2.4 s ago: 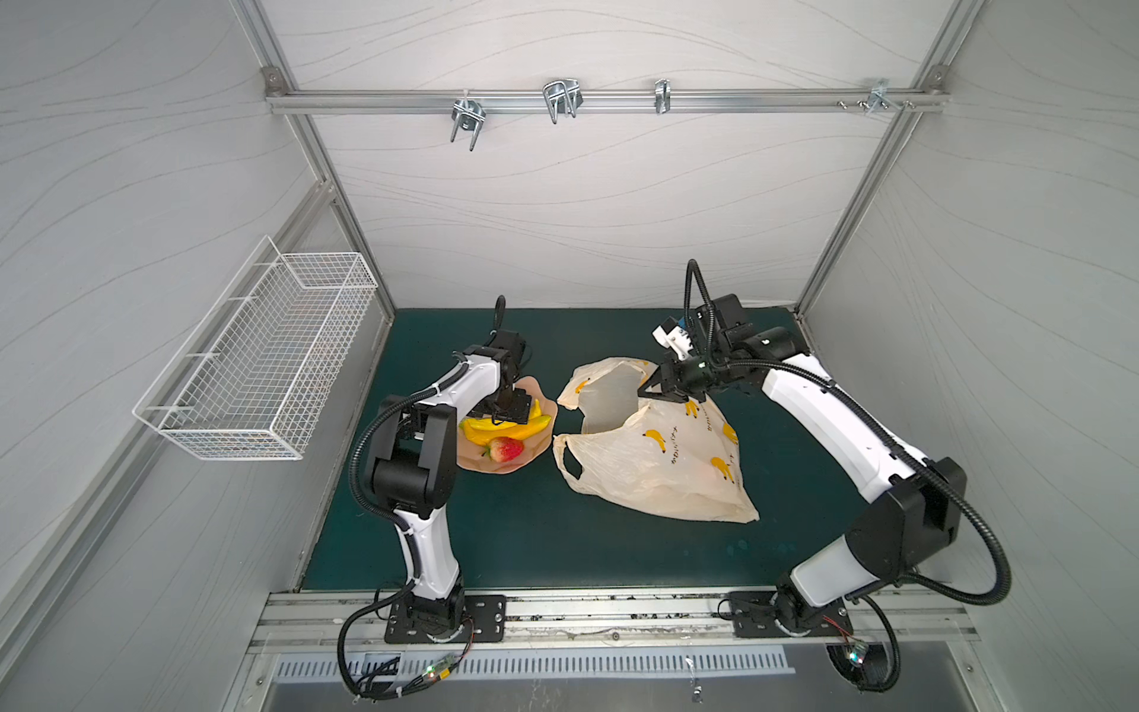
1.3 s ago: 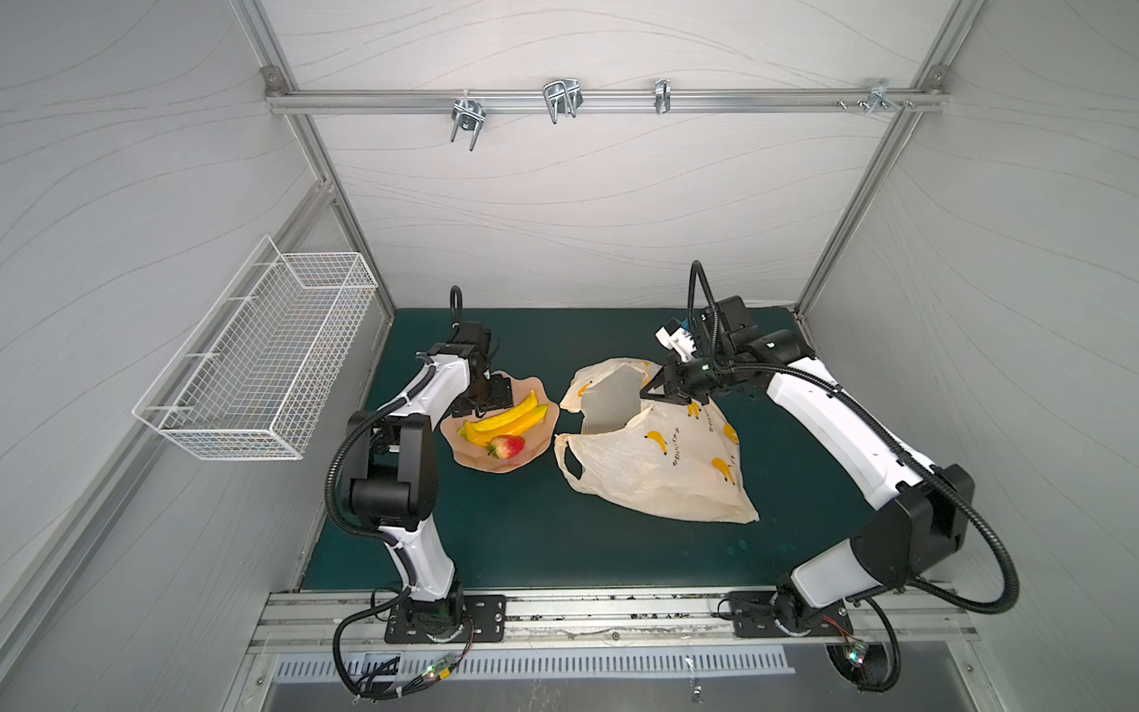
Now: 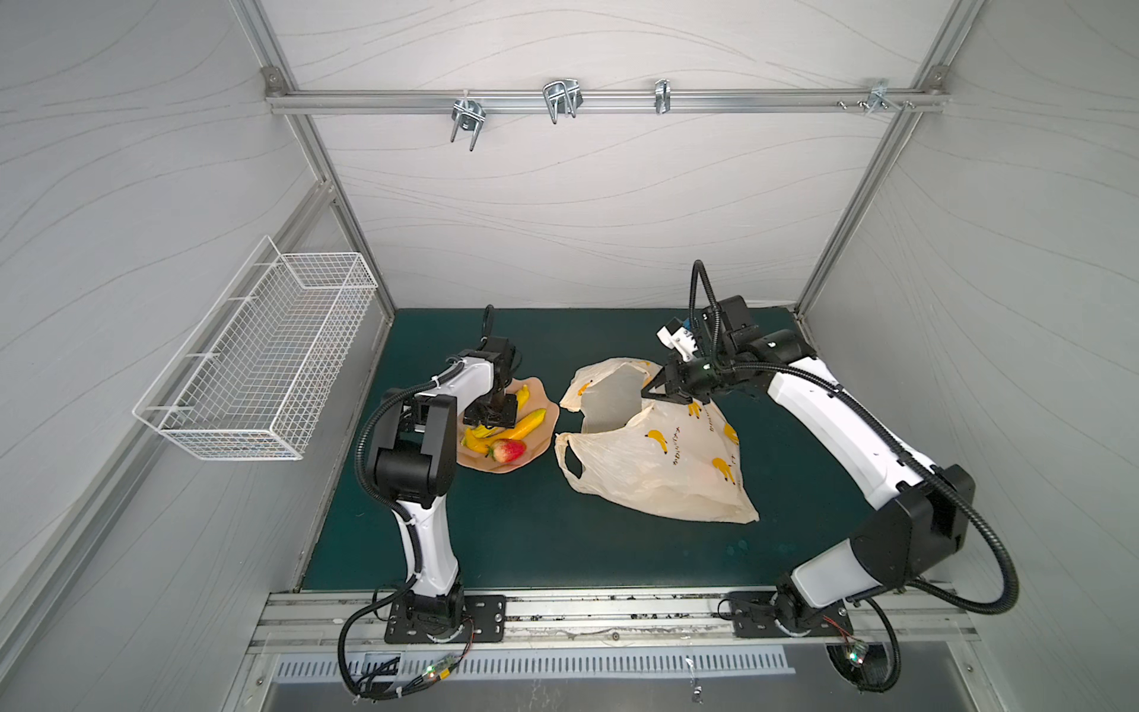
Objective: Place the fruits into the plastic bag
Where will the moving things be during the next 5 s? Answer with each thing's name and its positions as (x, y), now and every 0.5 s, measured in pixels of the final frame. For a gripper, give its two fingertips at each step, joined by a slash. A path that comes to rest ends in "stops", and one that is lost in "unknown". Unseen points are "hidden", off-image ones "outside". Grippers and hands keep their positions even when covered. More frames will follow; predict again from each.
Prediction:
yellow banana: (500, 417) (496, 419) (493, 422) (490, 422) (493, 422) (491, 402) (496, 367) (568, 398) (587, 418) (596, 413) (632, 418)
left gripper: (479, 425)/(505, 425) (481, 421)/(505, 421) (482, 417)/(505, 417) (479, 422)/(504, 422) (481, 424)/(504, 422) (479, 404)/(502, 401) (488, 376)/(505, 370) (559, 410)/(578, 395) (580, 433)/(600, 417) (589, 427)/(607, 411) (621, 436)/(639, 422)

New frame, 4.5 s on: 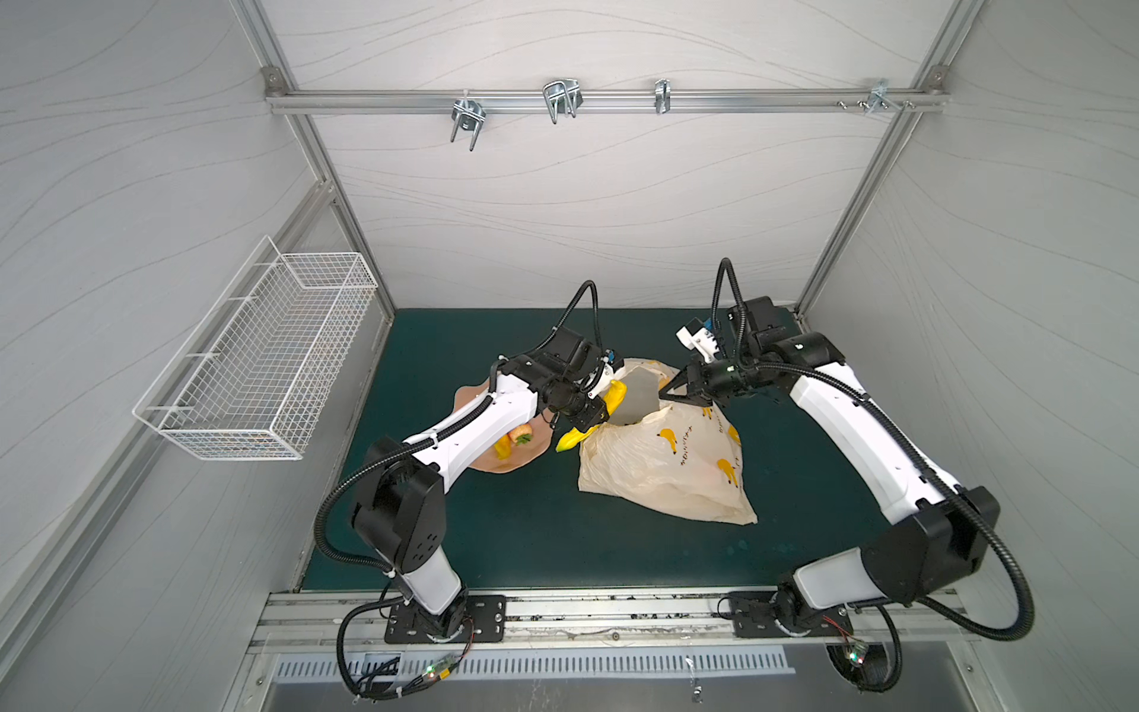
yellow banana: (596, 413) (632, 418) hidden (615, 438) (614, 436) hidden hidden hidden hidden hidden hidden
left gripper: (589, 427)/(607, 411) (621, 436)/(639, 422) (633, 447)/(648, 429) (623, 443)/(644, 422) (609, 441)/(640, 417) (575, 433)/(602, 418) (505, 418)/(539, 405) (469, 414)/(507, 401) (475, 421)/(508, 410) (480, 421)/(506, 413) (484, 405)/(506, 398)

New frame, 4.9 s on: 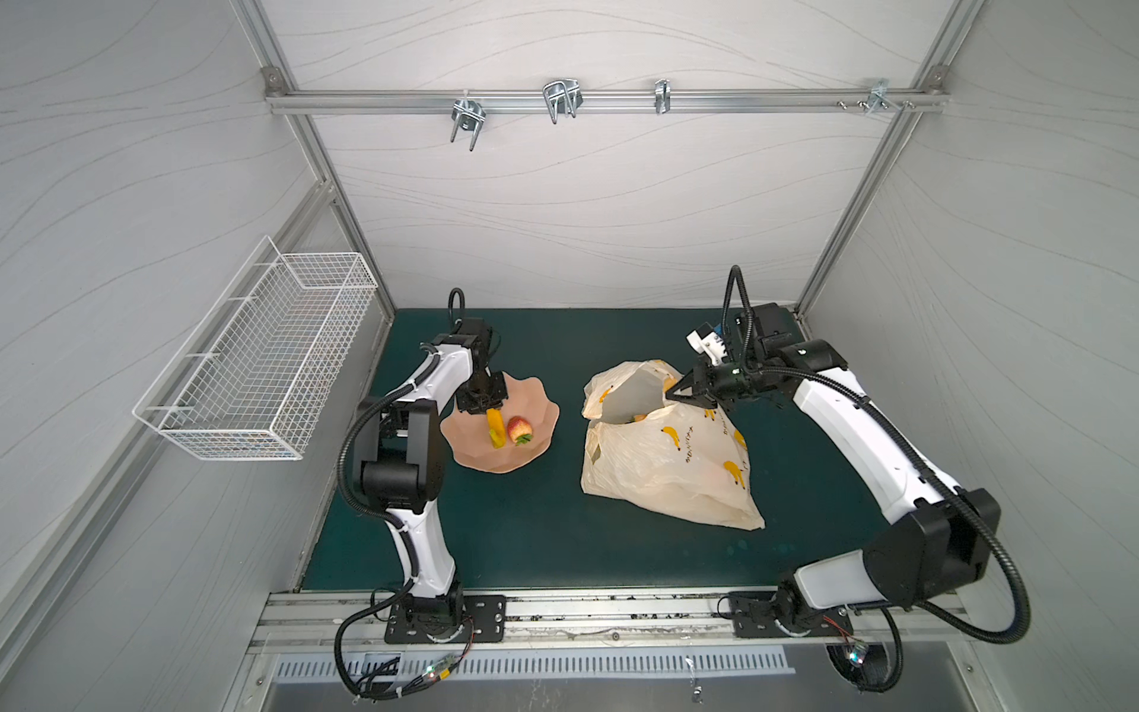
orange-yellow banana: (493, 413) (514, 387) (549, 385) (592, 413) (614, 422) (633, 412) hidden hidden hidden hidden hidden
left gripper: (479, 409)/(502, 404) (505, 387)/(524, 376) (545, 387)/(562, 372) (592, 415)/(609, 400) (618, 425)/(634, 410) (636, 416)/(652, 399) (637, 426)/(657, 403) (626, 438)/(656, 408) (593, 428)/(628, 399) (548, 406)/(583, 384) (496, 423)/(541, 403)

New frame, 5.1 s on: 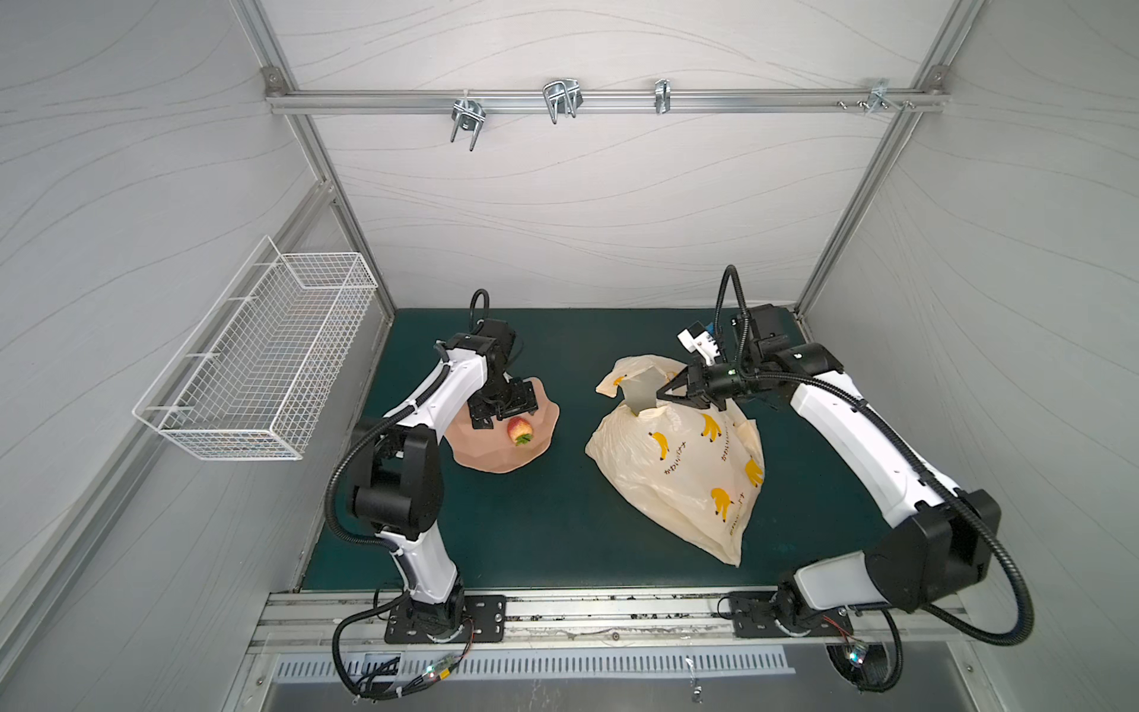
red and yellow peach: (520, 431) (520, 431) (526, 403) (542, 334) (598, 356) (623, 388) hidden hidden hidden hidden hidden
left gripper: (486, 427)/(532, 408) (494, 437)/(533, 418) (513, 412)/(536, 397) (536, 351)/(551, 334) (587, 375)/(606, 361) (611, 406)/(629, 393) (630, 421)/(647, 406) (632, 434)/(654, 414) (629, 423)/(653, 403) (613, 416)/(633, 398) (611, 422)/(628, 406)
right gripper: (655, 393)/(658, 397) (655, 393)/(658, 397) (655, 393)/(658, 396) (655, 392)/(658, 395) (655, 395)/(658, 398) (655, 395)/(658, 399) (654, 394)/(657, 397) (652, 395)/(655, 398) (653, 398)/(656, 402) (659, 410)/(662, 415) (669, 420)/(681, 428)

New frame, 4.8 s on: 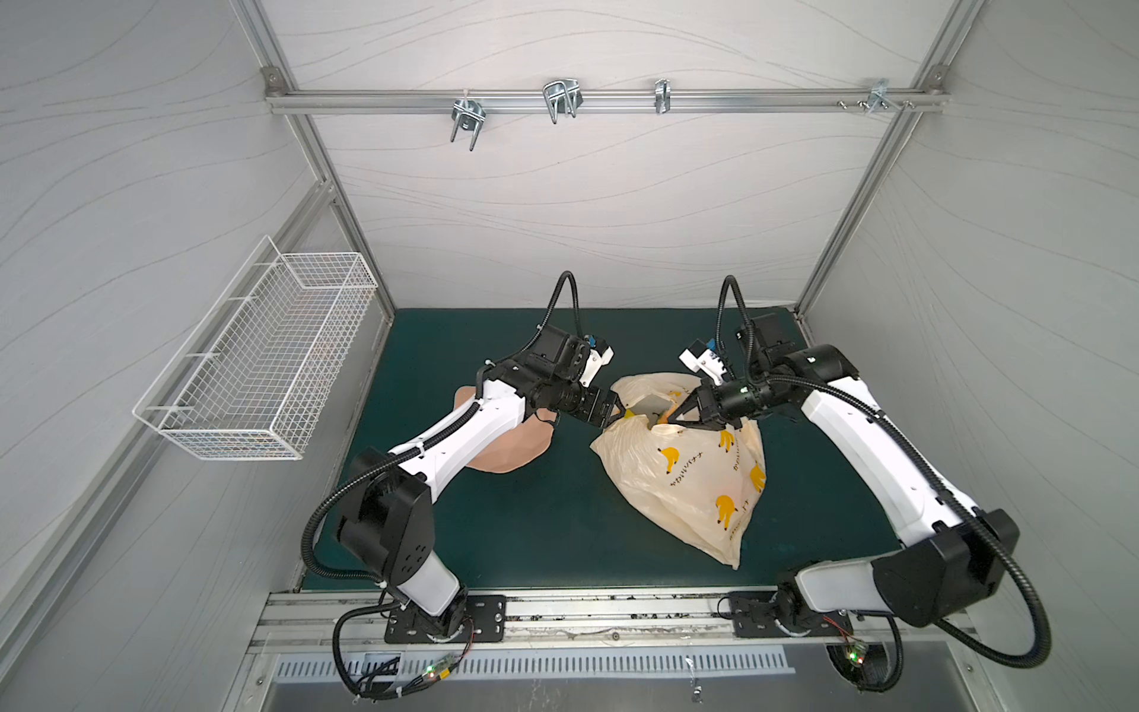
cream plastic bag with banana print: (683, 465) (683, 465) (683, 463) (685, 457) (683, 457) (683, 459) (683, 459) (683, 457) (660, 420) (638, 394) (632, 401)
left gripper: (607, 425)/(625, 409) (617, 417)/(634, 401) (618, 406)/(630, 390) (582, 366)/(597, 348) (602, 404)/(625, 390) (603, 415)/(625, 397) (612, 410)/(627, 394) (612, 392)/(623, 376) (584, 365)/(594, 351) (555, 359)/(565, 347) (538, 381)/(550, 369)
right gripper: (667, 418)/(676, 425) (672, 423)/(688, 431) (668, 419)/(679, 425) (673, 391)/(678, 395) (680, 402)/(692, 411) (674, 401)/(681, 406) (673, 401)/(678, 404) (673, 399)/(678, 404) (682, 368)/(689, 374) (656, 362)/(675, 370) (585, 389)/(613, 400)

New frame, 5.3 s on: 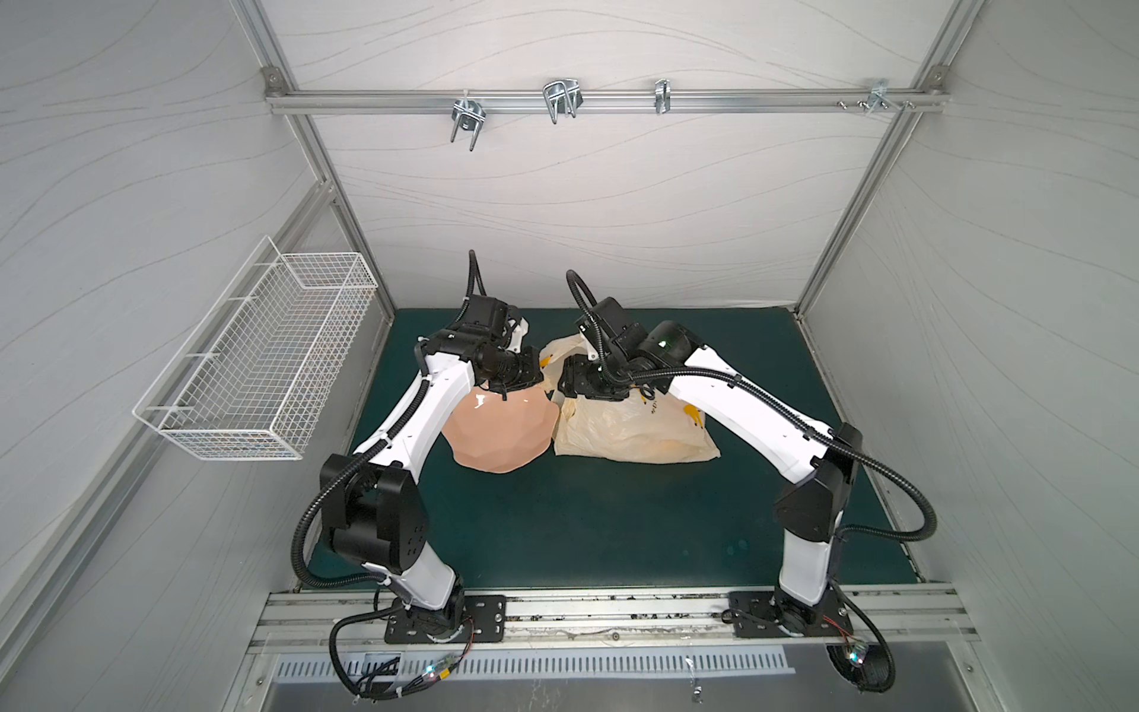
left gripper: (529, 386)/(543, 376) (535, 389)/(547, 380) (536, 388)/(547, 379) (530, 394)/(541, 385) (529, 396)/(540, 387) (531, 396)/(542, 388) (534, 395)/(544, 386) (538, 342)/(547, 333) (548, 297)/(557, 288) (560, 297)/(567, 288) (559, 292)/(567, 284)
right gripper: (555, 388)/(571, 397) (562, 402)/(576, 409) (588, 418)/(600, 424) (560, 408)/(573, 414) (558, 420)/(571, 425) (561, 423)/(573, 429) (571, 425)/(582, 432) (605, 377)/(617, 389) (644, 352)/(663, 374) (643, 379)/(673, 402) (636, 385)/(670, 410)

